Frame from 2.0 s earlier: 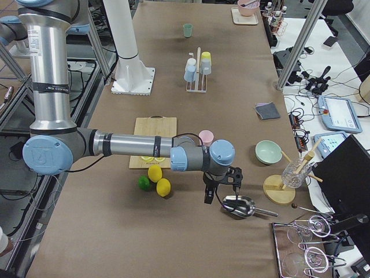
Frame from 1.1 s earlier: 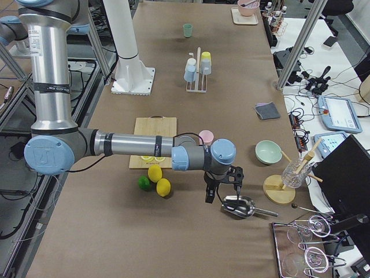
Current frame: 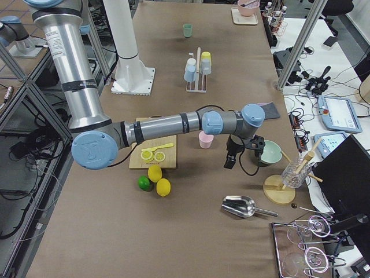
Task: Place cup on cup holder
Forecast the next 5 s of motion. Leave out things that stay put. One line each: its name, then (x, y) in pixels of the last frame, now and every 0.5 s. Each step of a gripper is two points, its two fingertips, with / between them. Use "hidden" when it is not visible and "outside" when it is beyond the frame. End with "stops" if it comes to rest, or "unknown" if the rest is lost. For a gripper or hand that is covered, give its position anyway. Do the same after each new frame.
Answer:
robot's right gripper: (228, 151)/(226, 167) (227, 137)/(227, 152) (221, 135)/(222, 149) (222, 134)/(223, 148) (224, 127)/(223, 140) (218, 129)/(217, 142) (215, 129)/(215, 142) (215, 130)/(215, 143) (214, 133)/(215, 147) (212, 136)/(213, 149) (210, 136)/(211, 149)

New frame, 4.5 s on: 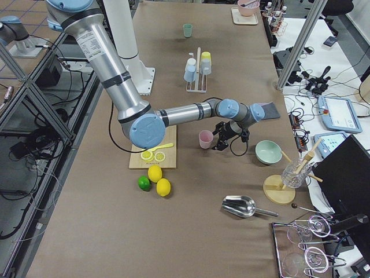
pink cup: (206, 139) (206, 139) (206, 139) (206, 139) (206, 139) (206, 138) (205, 138) (206, 137) (208, 135) (208, 134) (209, 130)
robot's left gripper: outside/(206, 2) outside/(208, 2) outside/(217, 1) outside/(223, 3) outside/(222, 6) (218, 6)/(219, 13) (214, 13)/(214, 20) (210, 15)/(209, 21) (207, 19)/(205, 26) (203, 25)/(200, 31) (199, 27)/(196, 33)
robot's right gripper: (212, 136)/(213, 149) (210, 136)/(211, 149) (209, 136)/(210, 148) (208, 136)/(208, 149) (206, 137)/(206, 148) (205, 138)/(205, 147) (205, 137)/(205, 147) (208, 135)/(209, 145) (211, 132)/(212, 143) (205, 129)/(205, 141) (213, 125)/(212, 137)

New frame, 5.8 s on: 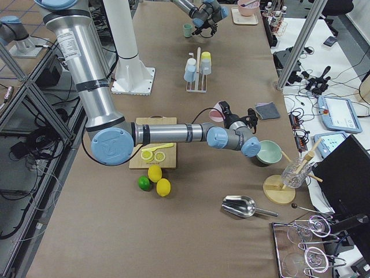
pink cup: (218, 112) (224, 88) (223, 76) (221, 67) (217, 62) (213, 59) (211, 58) (211, 57) (210, 60) (207, 67) (205, 73)
green cup: (187, 30) (187, 30) (187, 30) (187, 30) (187, 30) (187, 30) (187, 30) (187, 30) (188, 29) (191, 26) (194, 24)
robot's left gripper: (195, 28)/(192, 34) (194, 29)/(191, 35) (192, 30)/(190, 36) (191, 30)/(189, 37) (190, 29)/(187, 36) (189, 29)/(187, 35) (187, 30)/(186, 35) (187, 30)/(185, 35) (187, 30)/(185, 35) (188, 29)/(187, 34) (194, 25)/(194, 29)
robot's right gripper: (220, 103)/(223, 113) (223, 79)/(230, 85) (220, 68)/(229, 70) (215, 62)/(225, 61) (209, 58)/(219, 56) (205, 55)/(215, 53) (205, 56)/(215, 53) (207, 55)/(217, 51) (202, 55)/(211, 52) (199, 57)/(208, 54) (200, 58)/(212, 54)

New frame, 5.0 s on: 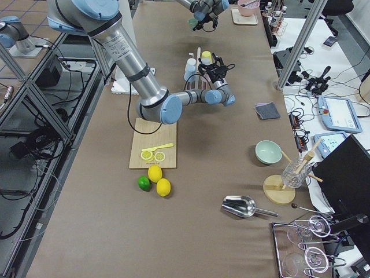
green cup: (194, 24) (202, 18) (215, 14) (228, 9) (237, 6) hidden hidden hidden hidden hidden (213, 28)
robot's left gripper: (194, 25)/(193, 30) (203, 20)/(203, 24) (217, 16)/(217, 20) (231, 13)/(232, 17) (245, 4)/(247, 7) outside outside outside outside (233, 11)/(229, 11) (218, 28)/(213, 28)
robot's right gripper: (199, 58)/(212, 54) (206, 60)/(219, 55) (206, 65)/(219, 63) (196, 72)/(208, 74) (177, 77)/(188, 83) (172, 80)/(177, 90) (174, 87)/(176, 102) (180, 97)/(180, 115) (183, 115)/(183, 133) (187, 139)/(189, 157) (189, 159)/(192, 177)

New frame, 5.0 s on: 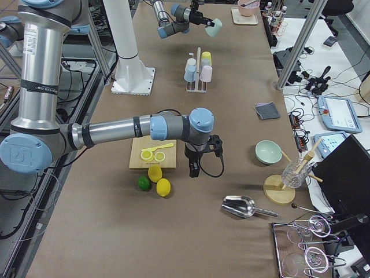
green cup: (213, 28) (206, 33) (199, 39) (197, 42) (196, 44) (194, 45) (194, 46) (195, 47) (192, 53) (190, 57) (190, 57)
robot's left gripper: (219, 26)/(215, 26) (206, 34)/(202, 34) (203, 37)/(198, 38) (203, 41)/(198, 42) (202, 42)/(197, 42) (200, 44)/(195, 44) (200, 45)/(195, 46) (200, 46)/(195, 47) (200, 45)/(193, 47) (205, 40)/(198, 42) (225, 28)/(220, 33)
robot's right gripper: (189, 158)/(192, 176) (186, 168)/(187, 186) (184, 171)/(183, 190) (186, 171)/(185, 191) (187, 170)/(185, 190) (187, 169)/(185, 189) (187, 169)/(185, 189) stops

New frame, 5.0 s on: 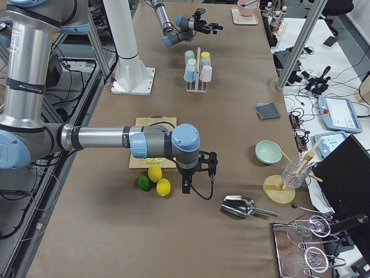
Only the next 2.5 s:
robot's left gripper: (223, 29)/(217, 34) (241, 22)/(237, 28) (247, 18)/(245, 26) (245, 8)/(244, 16) outside/(234, 7) outside/(223, 3)

